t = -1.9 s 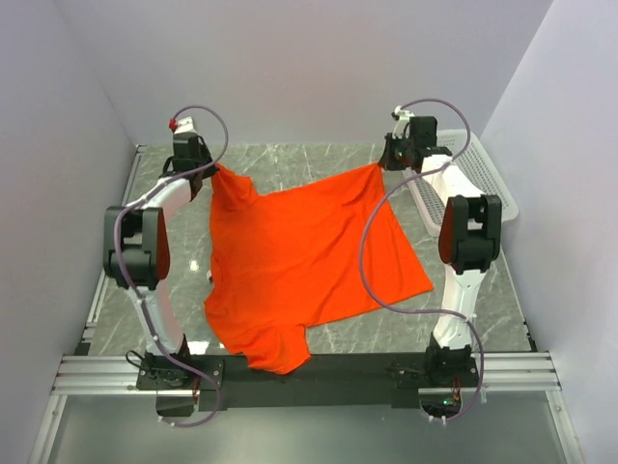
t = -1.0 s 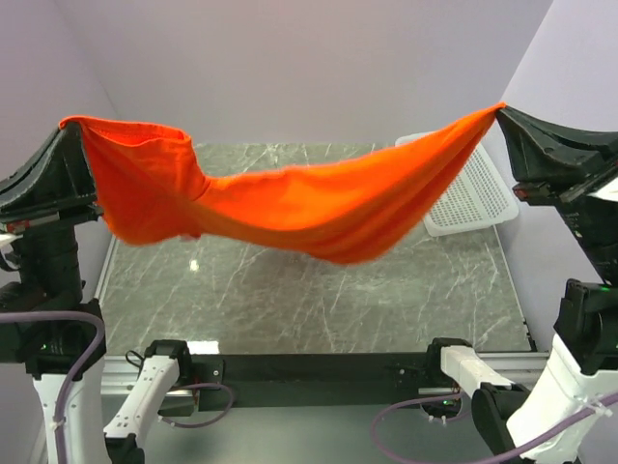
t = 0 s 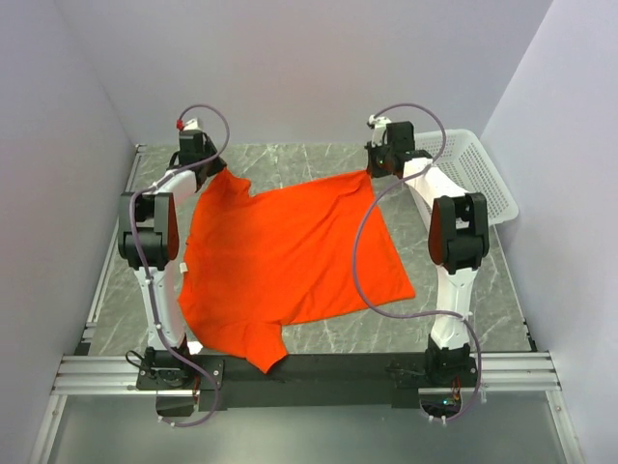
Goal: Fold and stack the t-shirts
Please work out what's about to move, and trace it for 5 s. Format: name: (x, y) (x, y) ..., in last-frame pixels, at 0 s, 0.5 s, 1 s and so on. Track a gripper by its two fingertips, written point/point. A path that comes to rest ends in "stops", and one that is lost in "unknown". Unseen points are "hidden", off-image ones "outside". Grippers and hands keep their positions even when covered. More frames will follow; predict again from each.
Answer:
robot's left gripper: (224, 162)/(224, 162) (224, 161)/(224, 161) (219, 162)/(219, 162) (218, 167)/(218, 167) (213, 163)/(213, 163) (211, 167)/(211, 167) (209, 179)/(209, 179) (210, 188)/(210, 188) (211, 197)/(211, 197) (210, 206)/(210, 206) (208, 209)/(208, 209)
robot's right gripper: (368, 170)/(368, 170) (376, 163)/(376, 163) (385, 170)/(385, 170) (376, 170)/(376, 170) (377, 163)/(377, 163) (381, 170)/(381, 170) (382, 177)/(382, 177) (387, 185)/(387, 185) (388, 189)/(388, 189) (390, 194)/(390, 194) (389, 197)/(389, 197)

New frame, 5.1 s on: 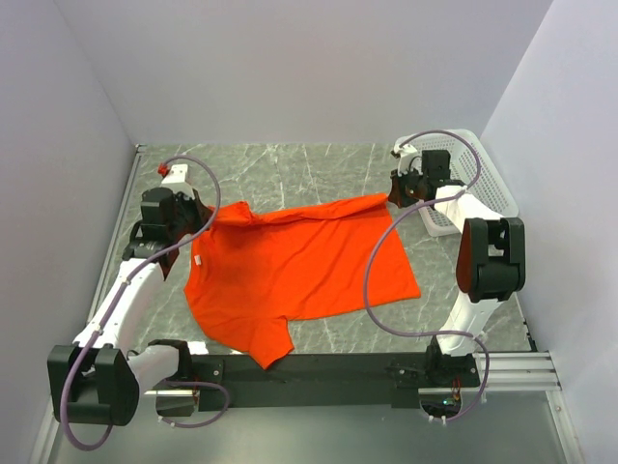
robot's left gripper: (210, 211)/(210, 211) (212, 216)/(212, 216) (215, 218)/(215, 218) (218, 226)/(218, 226) (210, 229)/(219, 229) (220, 227)/(238, 227) (228, 228)/(245, 231) (235, 236)/(240, 237) (244, 233)/(244, 233) (259, 247)/(259, 247) (265, 257)/(266, 257)
robot's right gripper: (390, 198)/(390, 198) (395, 200)/(398, 198) (393, 202)/(399, 199) (392, 200)/(399, 196) (388, 198)/(394, 195) (384, 207)/(390, 204) (381, 212)/(387, 208) stops

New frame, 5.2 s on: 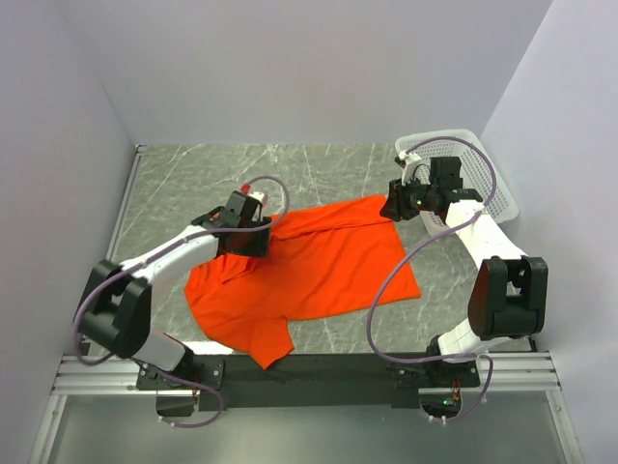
robot's left gripper: (250, 250)/(268, 251) (209, 220)/(224, 213) (189, 227)/(201, 215) (195, 230)/(205, 223) (194, 226)/(203, 222) (200, 225)/(200, 225) (192, 226)/(192, 226) (177, 228)/(184, 222) (189, 212)/(198, 206) (201, 219)/(207, 214) (206, 224)/(206, 224)
robot's right gripper: (380, 213)/(387, 209) (376, 216)/(382, 212) (367, 225)/(373, 222) (366, 225)/(372, 222) (367, 221)/(373, 219) (374, 214)/(377, 214) (381, 218)/(383, 217) stops

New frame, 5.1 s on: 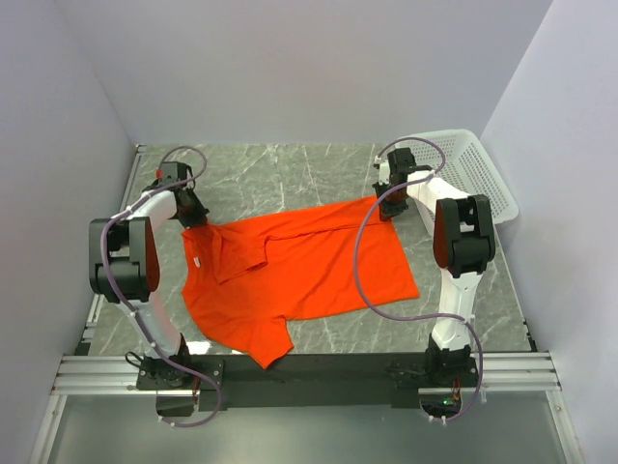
robot's left gripper: (206, 223)/(206, 223) (189, 213)/(190, 213) (176, 219)/(180, 214) (189, 222)/(196, 214) (200, 219)/(201, 218) (198, 230)/(198, 230) (191, 246)/(191, 246) (189, 249)/(189, 249) (177, 242)/(185, 229) (184, 237)/(189, 229) (183, 231)/(183, 231)

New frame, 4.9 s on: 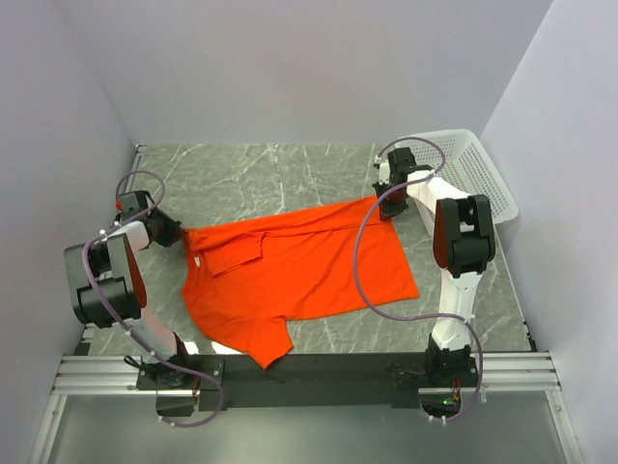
robot's left gripper: (185, 231)/(185, 231) (168, 224)/(168, 224) (166, 227)/(172, 214) (154, 215)/(168, 197) (150, 233)/(169, 216) (123, 242)/(142, 217) (118, 245)/(137, 218) stops
robot's right gripper: (380, 219)/(383, 218) (380, 219)/(383, 218) (379, 218)/(383, 217) (364, 209)/(376, 201) (281, 258)/(273, 238) (229, 267)/(222, 250) (213, 274)/(208, 258) (210, 283)/(205, 270) (206, 277)/(204, 271) (207, 277)/(207, 275) (208, 275)/(208, 275)

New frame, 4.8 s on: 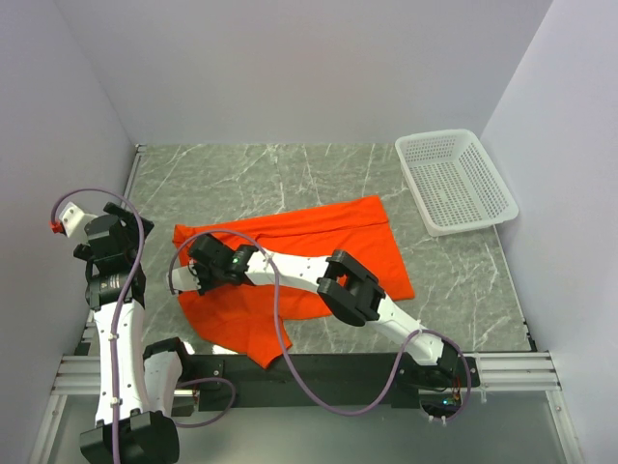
robot's left gripper: (118, 245)/(136, 218) (118, 245)/(136, 218) (118, 245)/(135, 218) (118, 245)/(136, 218) (118, 245)/(136, 218) (120, 245)/(138, 218) (144, 236)/(161, 216) (172, 244)/(179, 234) (171, 234)/(177, 225) (176, 236)/(181, 228) (178, 232)/(178, 232)
robot's right gripper: (207, 276)/(207, 276) (208, 273)/(208, 273) (214, 281)/(214, 281) (215, 277)/(215, 277) (215, 277)/(215, 277) (223, 286)/(216, 276) (295, 213)/(300, 201) (353, 200)/(363, 196) (356, 200)/(366, 197) (361, 196)/(371, 193) (363, 198)/(373, 195)

